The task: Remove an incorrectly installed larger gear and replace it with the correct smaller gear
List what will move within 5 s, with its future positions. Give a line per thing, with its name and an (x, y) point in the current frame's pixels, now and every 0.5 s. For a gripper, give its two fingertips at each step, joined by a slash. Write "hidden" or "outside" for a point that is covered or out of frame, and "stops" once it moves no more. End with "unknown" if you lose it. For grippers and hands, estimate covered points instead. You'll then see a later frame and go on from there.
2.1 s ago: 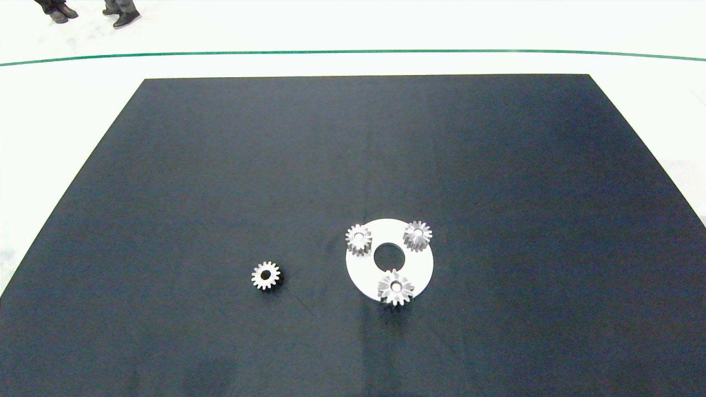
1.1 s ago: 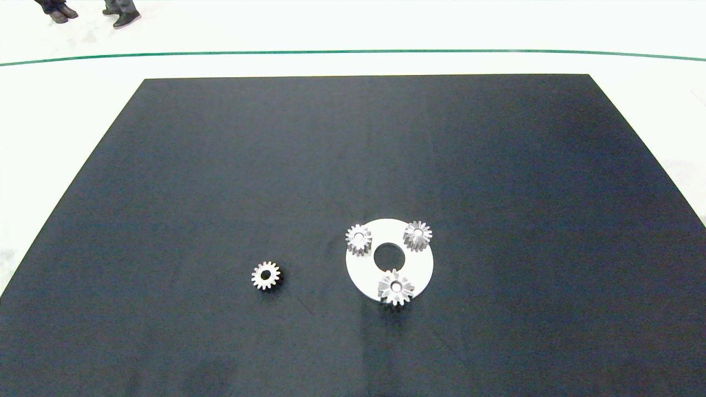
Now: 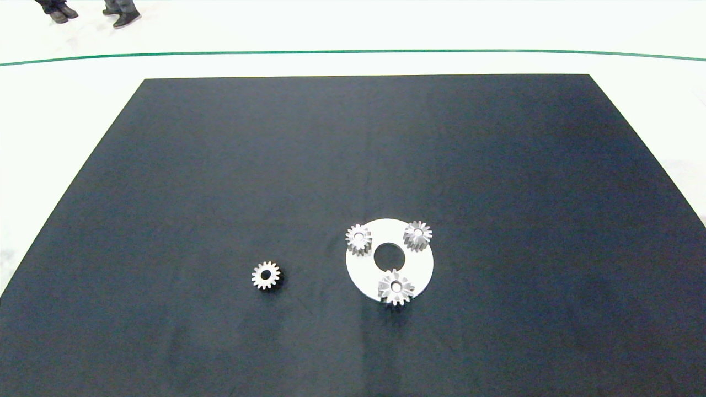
robot's right gripper: outside outside (556, 295)/(600, 234) (435, 295)/(477, 233) (389, 308)/(428, 246) (374, 315)/(409, 261) (375, 311)/(404, 268) (382, 307)/(405, 272) (389, 302)/(406, 276) (391, 298)/(403, 280) (392, 286)/(398, 277)

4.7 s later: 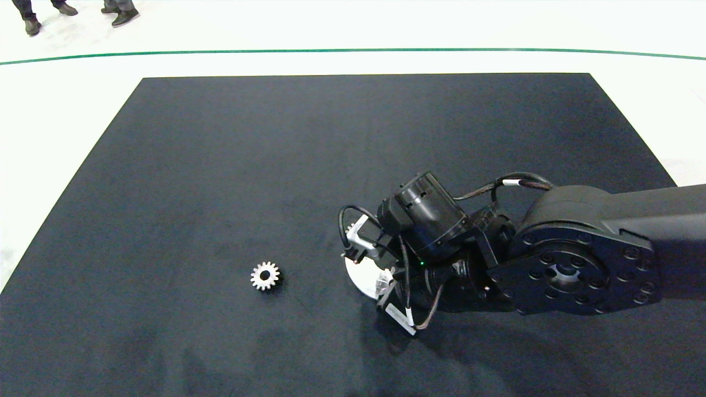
robot's right gripper: (389, 292)/(398, 279) (396, 287)/(400, 281) (402, 279)/(402, 279) (402, 272)/(402, 272) (385, 307)/(424, 255) (380, 307)/(420, 256) (379, 304)/(416, 260) (379, 296)/(412, 262) (384, 293)/(410, 266) (388, 292)/(410, 269) (392, 289)/(407, 274)

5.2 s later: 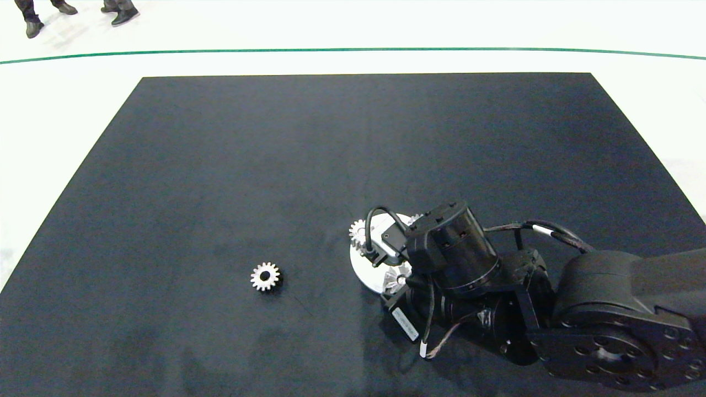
large silver gear: (402, 280) (400, 278) (399, 276) (399, 275) (432, 294) (465, 313) (489, 328) stops
robot's left gripper: outside outside outside outside outside outside outside outside/(47, 197) (218, 184)/(287, 217) (238, 240)/(295, 282) (239, 253)/(286, 292)
robot's right gripper: (394, 289)/(406, 277) (394, 282)/(400, 277) (396, 278)/(396, 278) (395, 271)/(395, 271) (421, 270)/(421, 270) (450, 335)/(501, 292) (461, 340)/(514, 298) (485, 275)/(549, 232) (635, 187)/outside (671, 176)/outside (672, 177)/outside

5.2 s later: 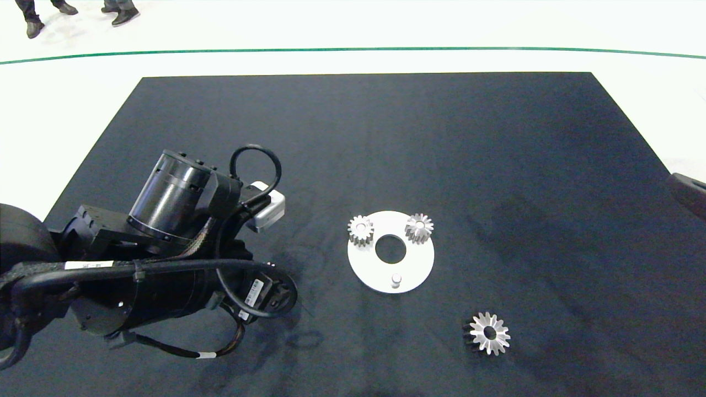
small silver gear: hidden (265, 277) (265, 277) (269, 279) (272, 281) (275, 282) (320, 280) hidden hidden hidden hidden
robot's left gripper: (246, 253)/(289, 288) (254, 265)/(289, 292) (263, 271)/(289, 291) (264, 276)/(289, 296) (268, 277)/(288, 292) (274, 281)/(286, 292) (327, 279)/(335, 287) (398, 262)/(406, 270) (417, 270)/(424, 277) (405, 274)/(412, 281) (399, 271)/(406, 279)
robot's right gripper: (672, 177)/outside (667, 179)/outside (662, 183)/outside (660, 183)/outside (657, 185)/outside (657, 185)/outside (660, 183)/outside (659, 192)/outside (661, 192)/outside (663, 192)/outside (667, 191)/outside

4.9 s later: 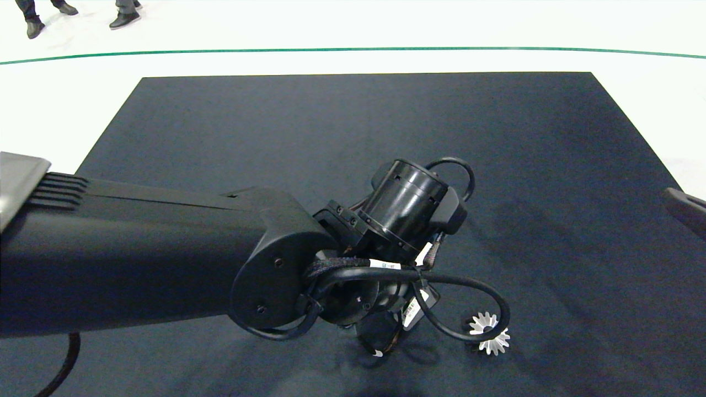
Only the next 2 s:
robot's left gripper: (399, 272)/(406, 279) (377, 250)/(426, 301) (367, 246)/(418, 296) (268, 178)/(330, 217) outside/(36, 106)
robot's right gripper: (668, 191)/outside (667, 193)/outside (665, 192)/outside (657, 199)/outside (697, 201)/outside

